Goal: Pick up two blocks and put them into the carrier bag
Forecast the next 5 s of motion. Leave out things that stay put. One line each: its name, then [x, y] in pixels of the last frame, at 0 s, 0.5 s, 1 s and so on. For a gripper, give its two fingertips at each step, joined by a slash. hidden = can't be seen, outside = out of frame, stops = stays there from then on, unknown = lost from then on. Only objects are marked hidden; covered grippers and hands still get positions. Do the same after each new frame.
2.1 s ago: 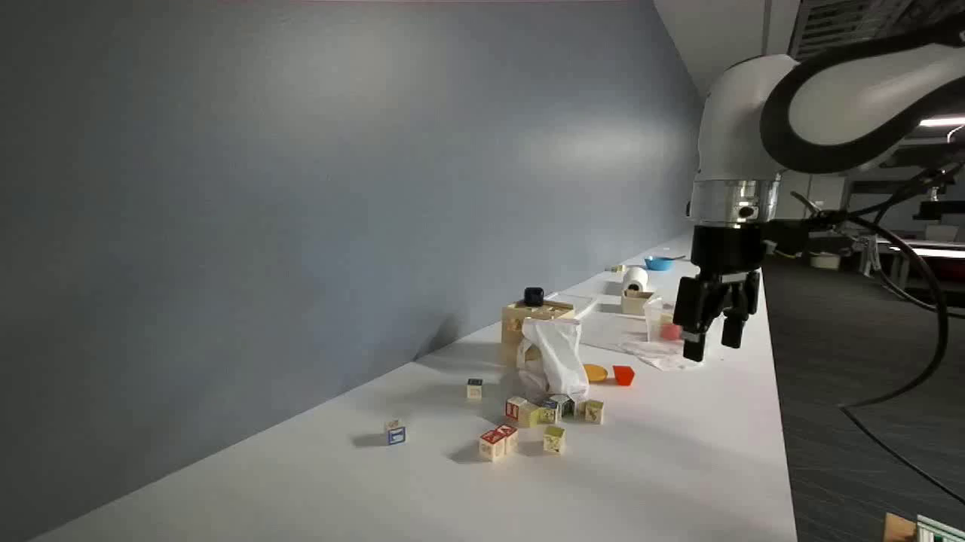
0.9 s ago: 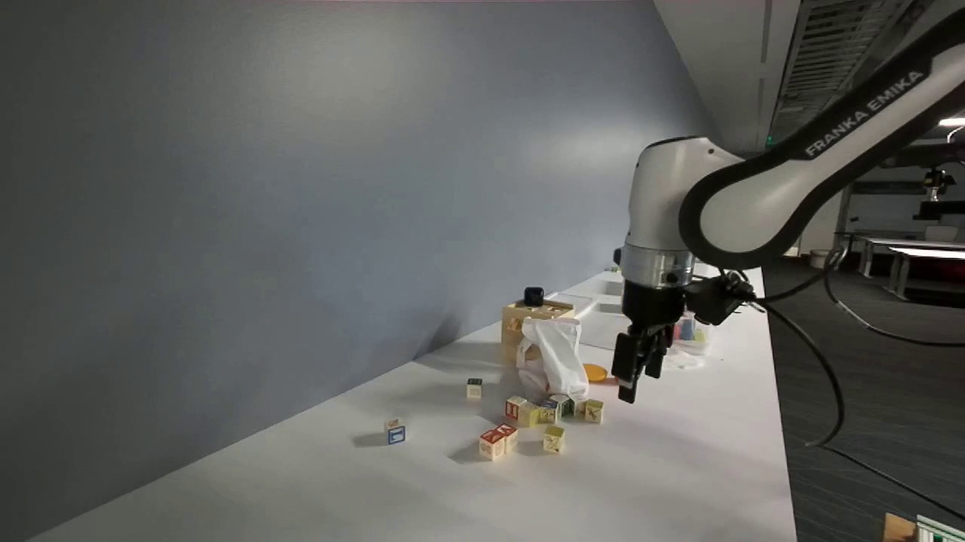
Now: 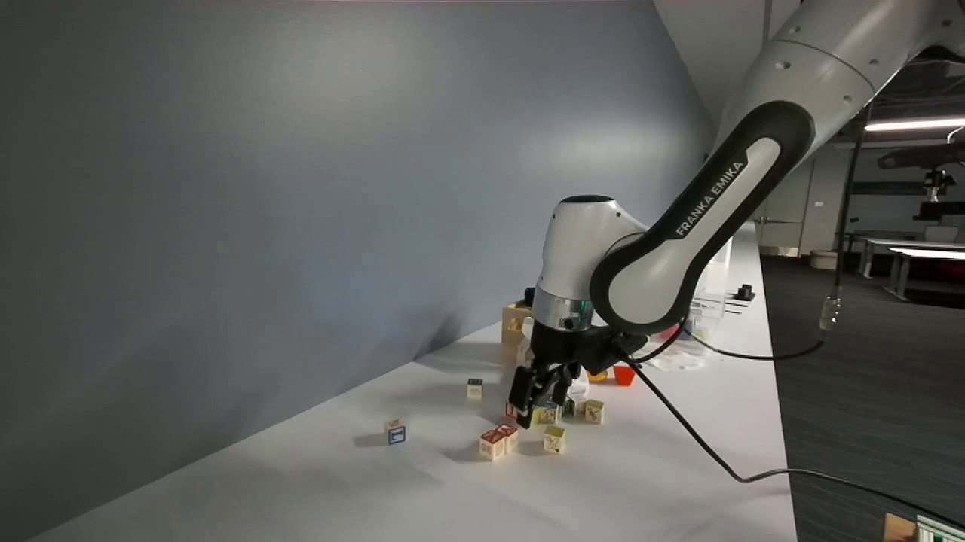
red-lettered wooden block: [492, 446] [492, 446] [492, 446] [492, 446] [492, 446] [493, 446] [488, 408] [480, 352] [531, 267] [573, 276] [579, 291]
red-lettered wooden block: [505, 438] [505, 438] [505, 438] [505, 438] [505, 438] [506, 438] [502, 403] [495, 350] [547, 268] [590, 276] [594, 291]
gripper: [556, 402]/[523, 423] [555, 401]/[522, 421] [531, 403]/[497, 423] [506, 417]/[471, 436] [504, 425]/[469, 445] [513, 428]/[479, 452] [502, 436]/[475, 451] [494, 357]/[465, 362] [549, 270]/[519, 270] [593, 278]/[562, 279] [598, 292]/[568, 292]

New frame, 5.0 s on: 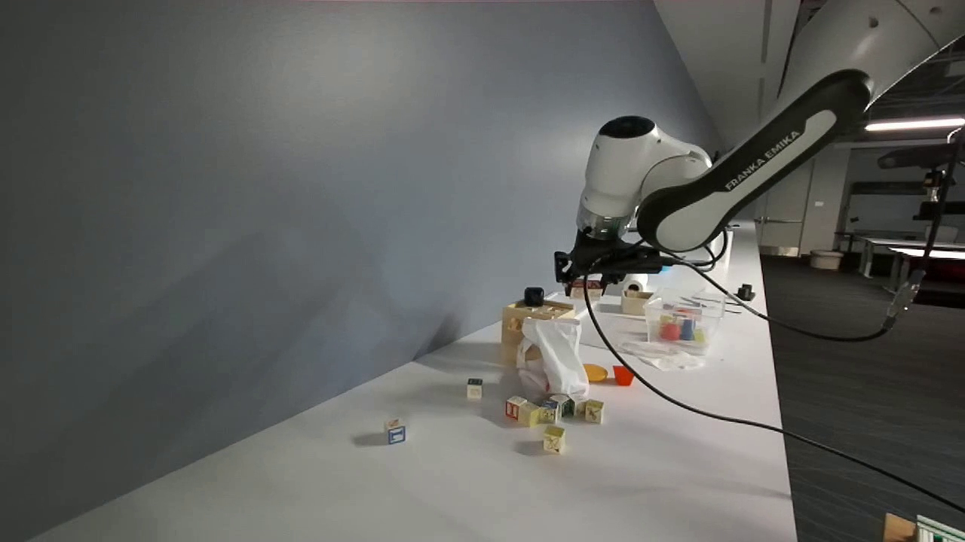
red-lettered wooden block: [579, 291] [559, 311] [549, 319] hidden hidden hidden hidden hidden hidden hidden hidden
red-lettered wooden block: [594, 291] [575, 311] [564, 321] hidden hidden hidden hidden hidden hidden hidden hidden
gripper: [598, 292]/[568, 292] [575, 311]/[547, 311] [562, 320]/[534, 321] [561, 332]/[534, 333] [566, 336]/[534, 337] [567, 326]/[527, 328] [558, 318]/[519, 320] [550, 324]/[513, 336] [540, 339]/[504, 354] [534, 357]/[505, 372] [526, 357]/[515, 362]

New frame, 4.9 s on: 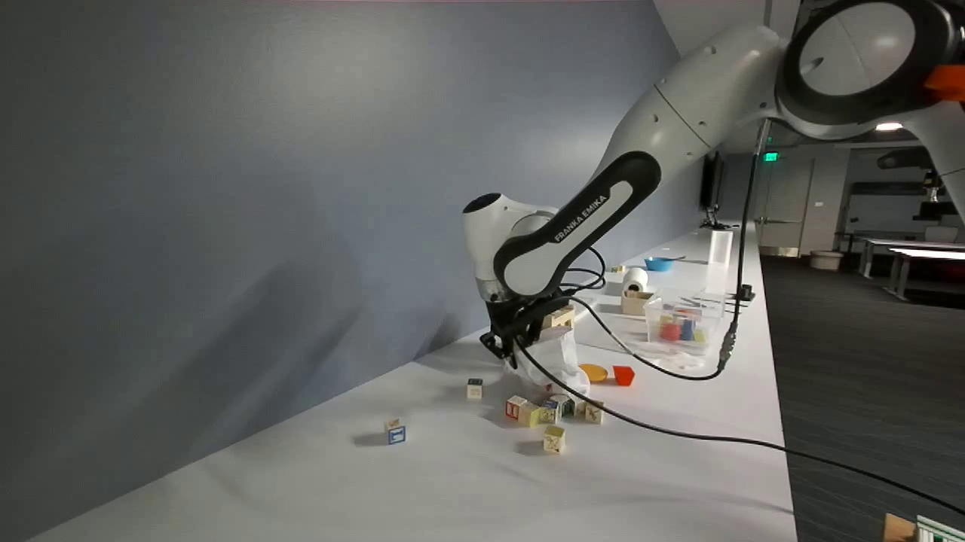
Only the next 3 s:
gripper: [527, 358]/[514, 365] [513, 333]/[512, 333] [509, 293]/[509, 293] [531, 299]/[530, 299] [546, 303]/[545, 303] [542, 314]/[541, 314] [536, 301]/[511, 307]

